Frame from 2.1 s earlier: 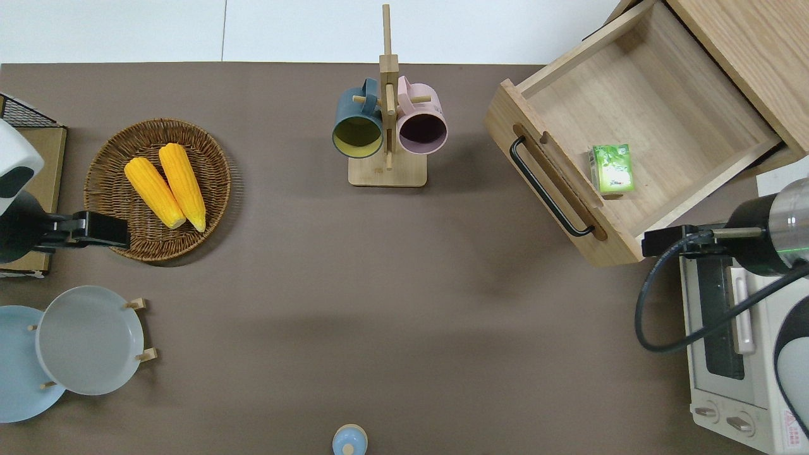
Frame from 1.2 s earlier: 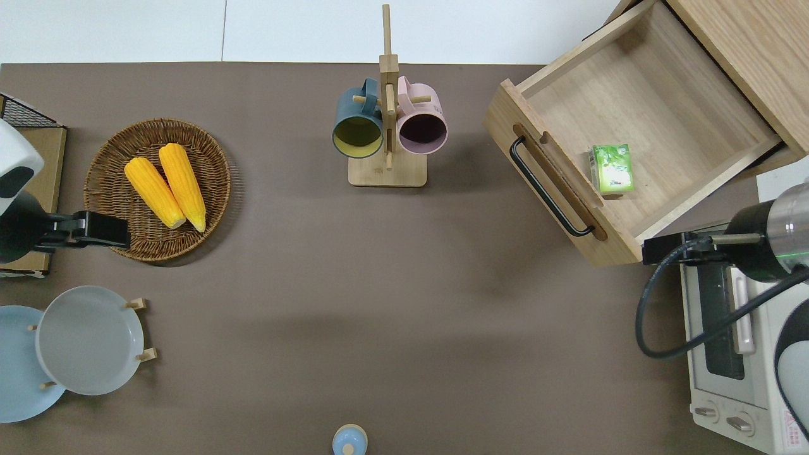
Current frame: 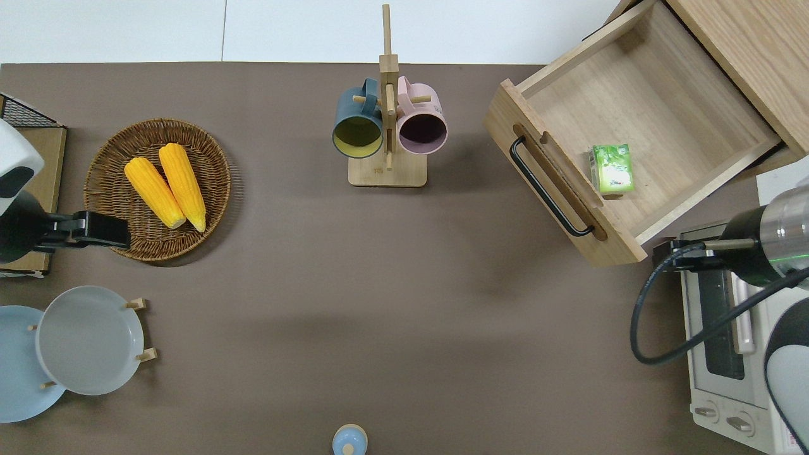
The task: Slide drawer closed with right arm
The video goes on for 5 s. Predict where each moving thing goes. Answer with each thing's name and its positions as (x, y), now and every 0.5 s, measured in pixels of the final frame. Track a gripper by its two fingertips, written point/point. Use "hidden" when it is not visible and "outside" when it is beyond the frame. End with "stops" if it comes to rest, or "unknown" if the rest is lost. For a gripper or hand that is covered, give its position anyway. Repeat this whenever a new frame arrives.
robot's right gripper: (701, 264)/(661, 265) (689, 270)/(671, 270) (676, 279)/(672, 279) (659, 288)/(659, 288) (615, 299)/(614, 298) (559, 293)/(558, 292) (528, 284)/(527, 284) (511, 262)/(511, 262) (496, 248)/(495, 247) (519, 219)/(518, 218) (527, 206)/(526, 206)

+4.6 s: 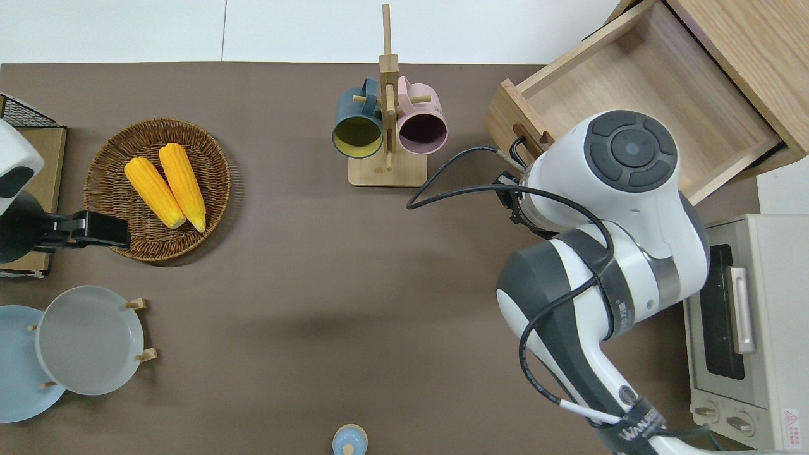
wooden drawer with black handle: (632, 131) (647, 121) (662, 111) (681, 98) (698, 86) (711, 78) (745, 54) (771, 35) stops
robot's right gripper: (521, 216)/(520, 215) (528, 203)/(528, 203) (551, 192)/(550, 192) (581, 179)/(581, 178) (603, 165)/(602, 164) (626, 152)/(626, 152) (646, 138)/(646, 137) (659, 131)/(658, 130) (659, 130)/(659, 129) (670, 119)/(670, 119) (667, 138)/(666, 137)

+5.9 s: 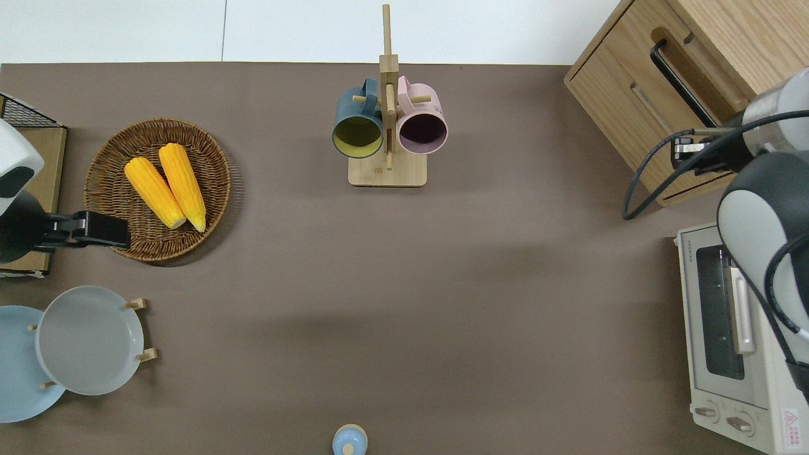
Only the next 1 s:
robot's right gripper: (729, 181)/(678, 185) (732, 211)/(667, 219) (744, 230)/(675, 237)

